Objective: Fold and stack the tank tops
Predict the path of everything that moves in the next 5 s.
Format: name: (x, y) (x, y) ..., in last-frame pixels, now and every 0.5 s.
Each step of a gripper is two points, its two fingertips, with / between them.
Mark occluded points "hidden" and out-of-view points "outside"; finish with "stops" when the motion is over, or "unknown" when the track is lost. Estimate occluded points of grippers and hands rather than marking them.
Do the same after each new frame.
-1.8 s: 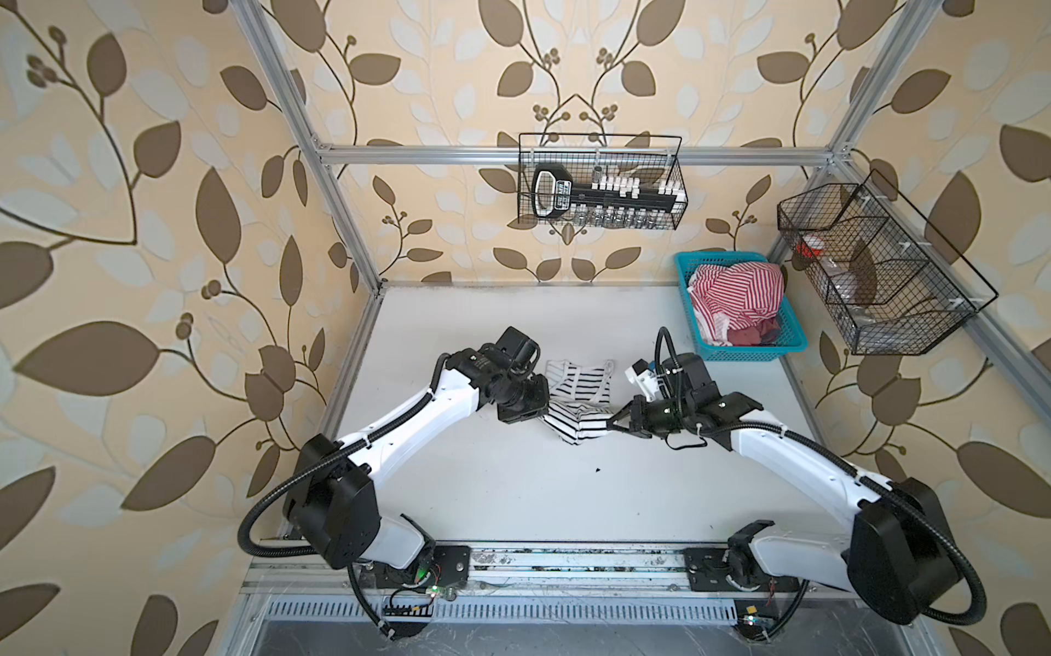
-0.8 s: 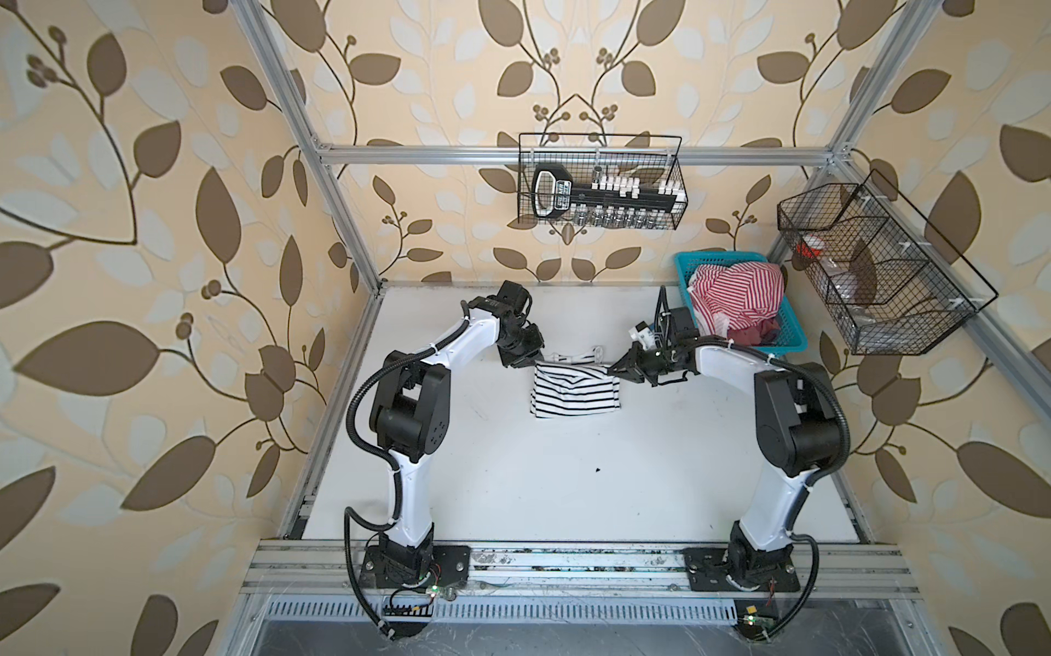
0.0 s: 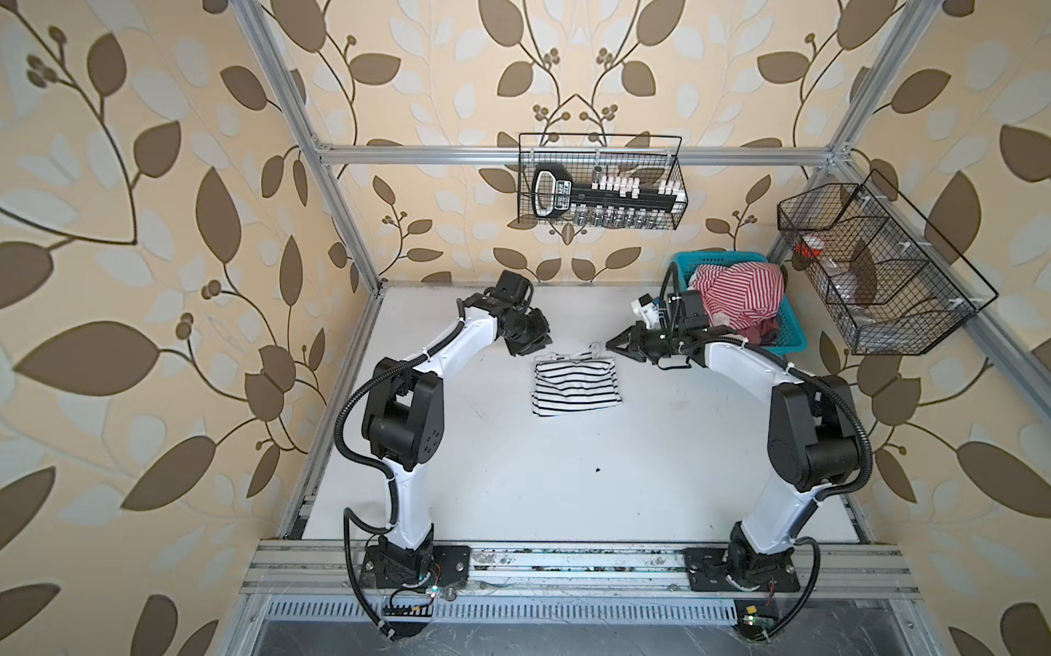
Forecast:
black and white striped tank top: (576, 384) (576, 384) (573, 381) (570, 377) (568, 376) (579, 374) (559, 363) (507, 344) (458, 327) (439, 322) (425, 317)
robot's left gripper: (546, 345)/(551, 342) (567, 378)/(570, 376) (550, 359)/(560, 352) (520, 361)/(543, 353) (523, 383)/(546, 374) (543, 380)/(558, 374) (539, 371)/(539, 371) (462, 340)/(463, 340) (429, 329)/(429, 329) (410, 325)/(410, 325) (388, 317)/(391, 317)
robot's right gripper: (607, 345)/(610, 347) (591, 375)/(592, 376) (591, 370)/(594, 373) (601, 347)/(607, 353) (616, 373)/(623, 379) (624, 376)/(631, 381) (630, 377)/(637, 382) (627, 383)/(634, 388) (620, 376)/(627, 381) (603, 374)/(611, 379) (598, 373)/(606, 378)

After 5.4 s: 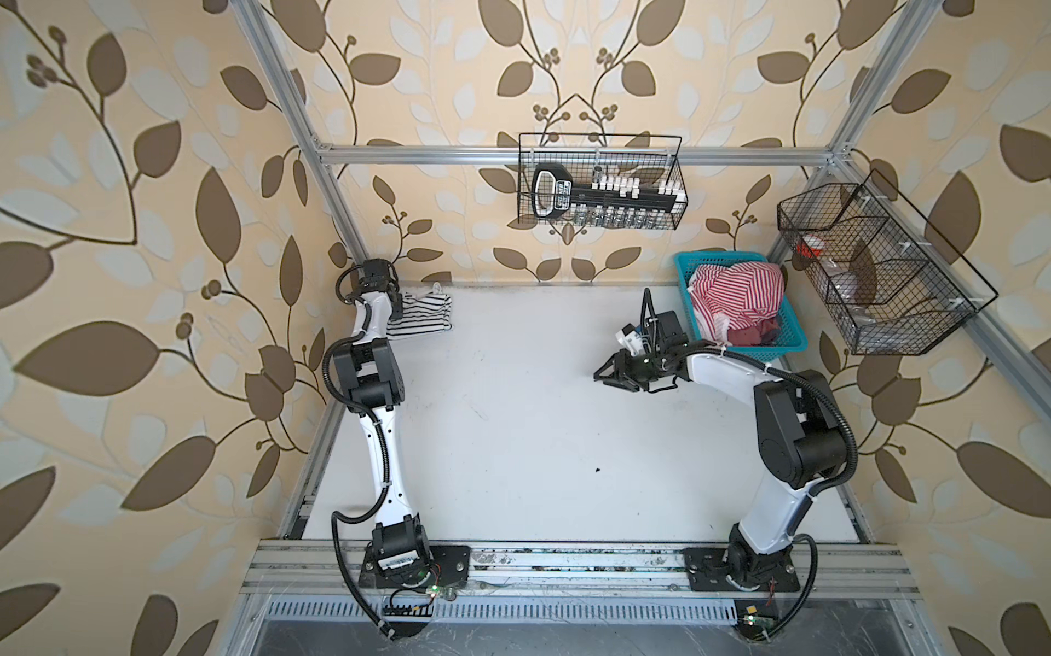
red and white striped tank top: (734, 298) (734, 298) (734, 298) (734, 298) (733, 299) (723, 294) (681, 304) (632, 364) (619, 408) stops
robot's left gripper: (371, 311)/(391, 311) (368, 305)/(392, 301) (369, 272)/(395, 265) (472, 285)/(498, 282) (478, 305)/(503, 302) (478, 297)/(504, 294) (463, 293)/(491, 290) (442, 282)/(472, 277) (440, 295)/(470, 289) (512, 339)/(536, 339) (591, 455)/(613, 467)
robot's right gripper: (595, 376)/(603, 381) (595, 376)/(604, 382) (667, 308)/(682, 314) (697, 314)/(715, 320) (701, 320)/(712, 324) (721, 294)/(722, 294) (706, 245)/(706, 245) (681, 286)/(681, 286) (581, 321)/(582, 321) (582, 313)/(597, 316) (648, 383)/(666, 386)

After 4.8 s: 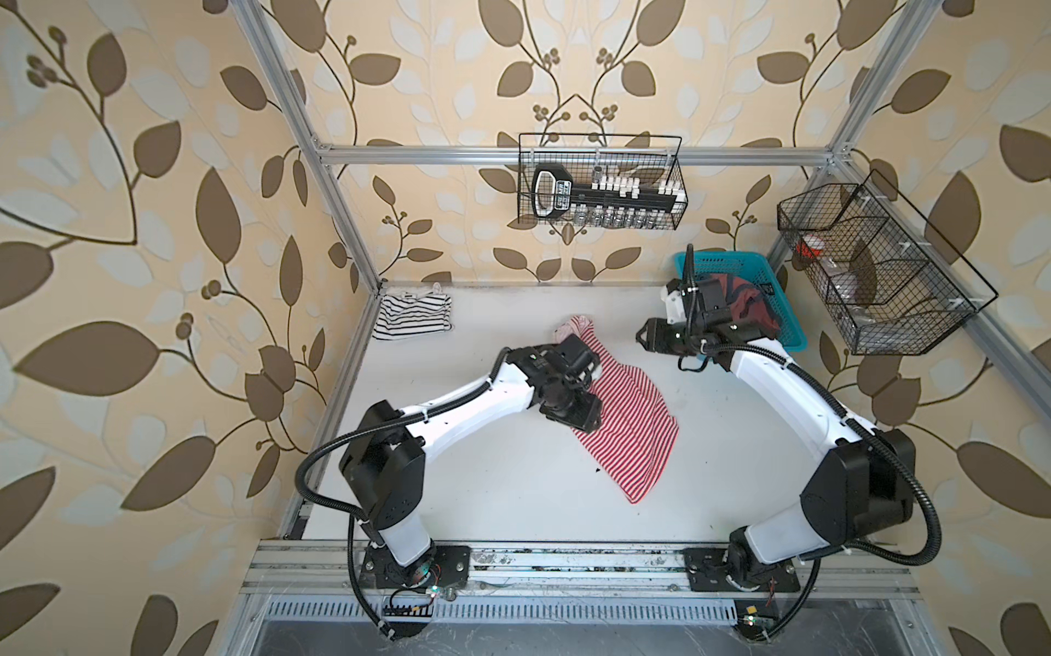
red and white striped tank top: (611, 407) (611, 407) (611, 407) (605, 394) (599, 379) (594, 377) stops
robot's left gripper: (576, 417)/(598, 424) (602, 482)/(625, 497) (615, 482)/(638, 496) (617, 487)/(617, 488) (555, 389)/(556, 389) (539, 399)/(539, 399) (551, 371)/(557, 376) (531, 351)/(543, 353) (569, 391)/(584, 390) (580, 392)/(595, 389) (577, 394)/(578, 394)
robot's right gripper: (636, 336)/(654, 339) (652, 393)/(670, 396) (654, 407)/(674, 410) (659, 416)/(659, 416) (649, 385)/(649, 385) (641, 389)/(642, 389) (614, 363)/(621, 363) (624, 361)/(635, 362) (608, 389)/(620, 391) (606, 393)/(613, 394) (621, 375)/(621, 376)

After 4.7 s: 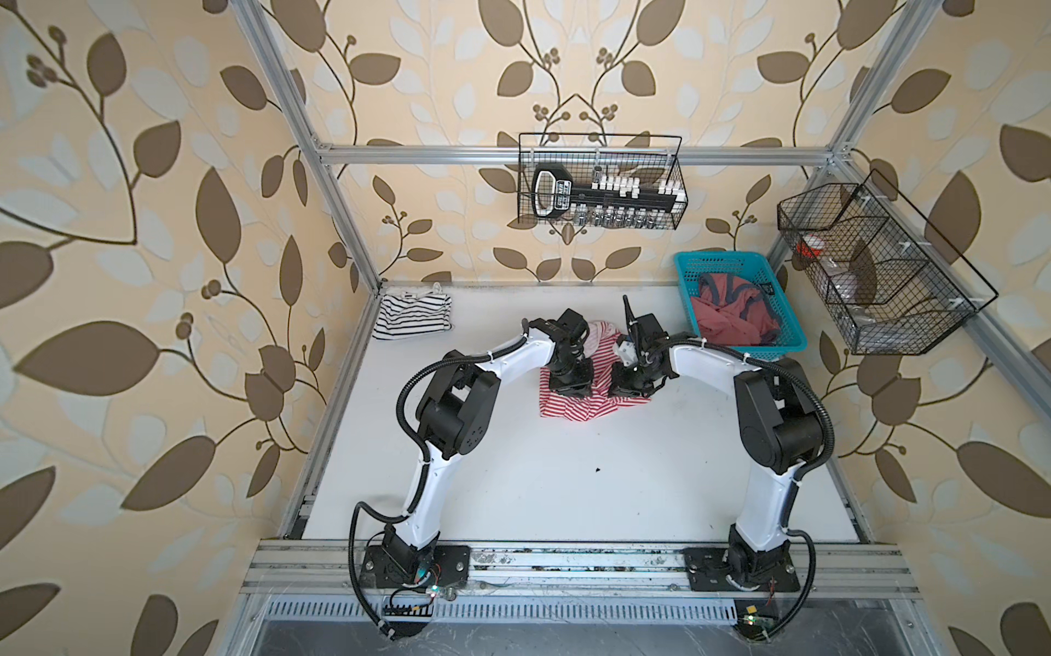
robot's left gripper: (584, 395)/(591, 394) (568, 392)/(568, 392) (548, 378)/(548, 378) (561, 397)/(568, 397) (550, 378)/(564, 377) (558, 375)/(564, 374) (558, 367)/(572, 365) (561, 369)/(572, 368) (562, 376)/(569, 375) (560, 375)/(560, 375) (516, 348)/(516, 348)
robot's right gripper: (609, 393)/(610, 393) (630, 366)/(630, 366) (649, 374)/(650, 374) (645, 375)/(646, 375) (644, 374)/(645, 374) (643, 376)/(643, 376) (643, 376)/(643, 376) (643, 375)/(643, 376) (642, 375)/(643, 375) (643, 375)/(643, 376) (663, 354)/(663, 354)

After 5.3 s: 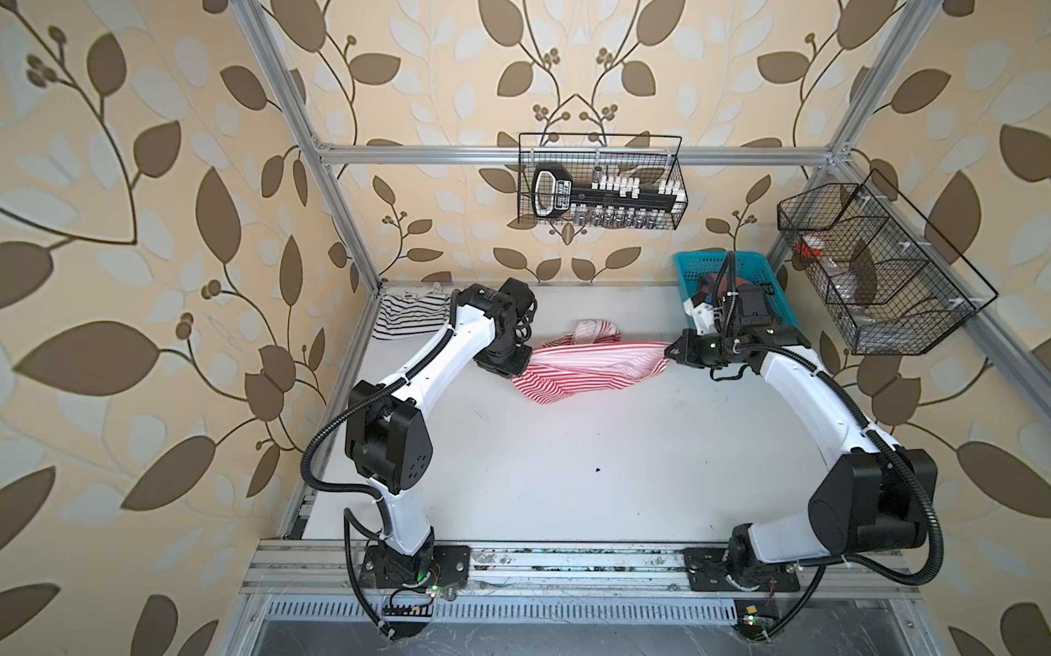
red and white striped tank top: (588, 364) (589, 372) (590, 376) (590, 376) (590, 376) (590, 376) (588, 338) (594, 305) (611, 351) (604, 333) (590, 369)
robot's left gripper: (507, 374)/(510, 375) (506, 385)/(524, 392) (508, 373)/(525, 370) (523, 378)/(535, 372) (531, 378)/(538, 373) (533, 370)/(533, 370) (521, 304)/(521, 304) (479, 243)/(480, 243) (485, 261)/(486, 261) (459, 264)/(460, 264) (430, 261)/(430, 261)
robot's right gripper: (666, 352)/(666, 352) (653, 377)/(653, 377) (651, 374)/(651, 374) (650, 374)/(650, 374) (650, 374)/(650, 374) (651, 373)/(651, 373) (668, 328)/(668, 328) (725, 250)/(726, 250) (736, 248)/(736, 248) (755, 273)/(755, 273) (763, 288)/(763, 288)

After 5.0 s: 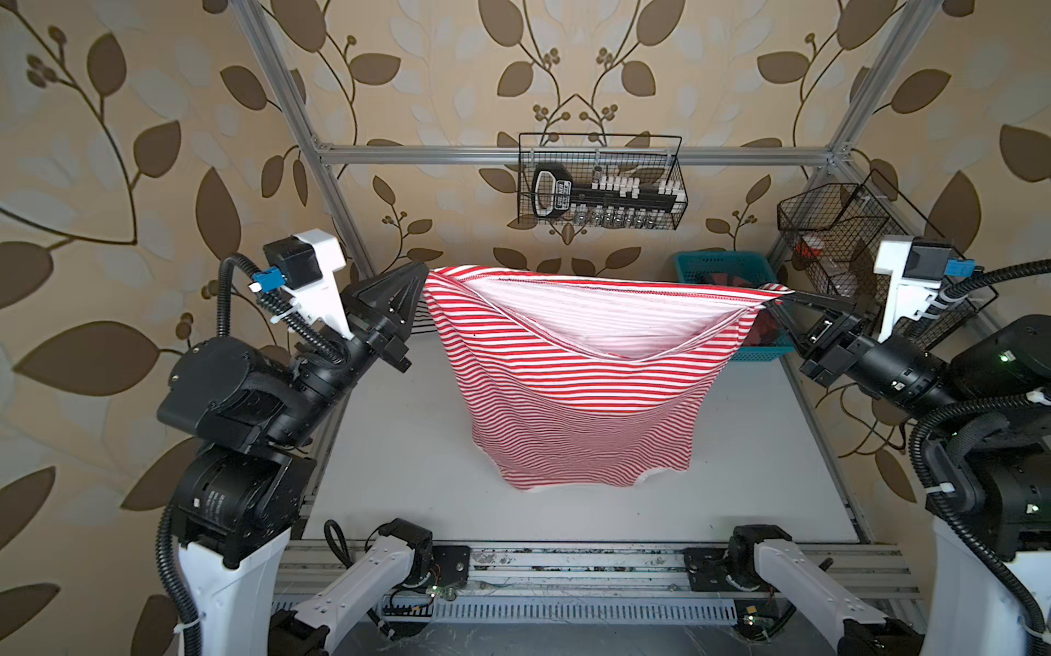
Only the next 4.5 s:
red and white striped tank top: (590, 369) (578, 377) (565, 385) (558, 390) (558, 390) (558, 390) (555, 393) (550, 396) stops
robot's left gripper: (430, 261)/(430, 261) (512, 279)/(512, 279) (504, 284)/(505, 284) (499, 273)/(511, 267) (521, 296)/(521, 296) (521, 389)/(521, 389) (506, 396)/(507, 396) (503, 368)/(504, 368) (502, 336)/(508, 334) (490, 337)/(501, 335)
robot's right gripper: (763, 288)/(763, 288) (656, 311)/(657, 311) (637, 320)/(637, 320) (638, 300)/(645, 307) (614, 307)/(615, 308) (608, 360)/(609, 360) (618, 390)/(619, 390) (588, 452)/(591, 452) (563, 426)/(572, 428) (633, 401)/(645, 403)

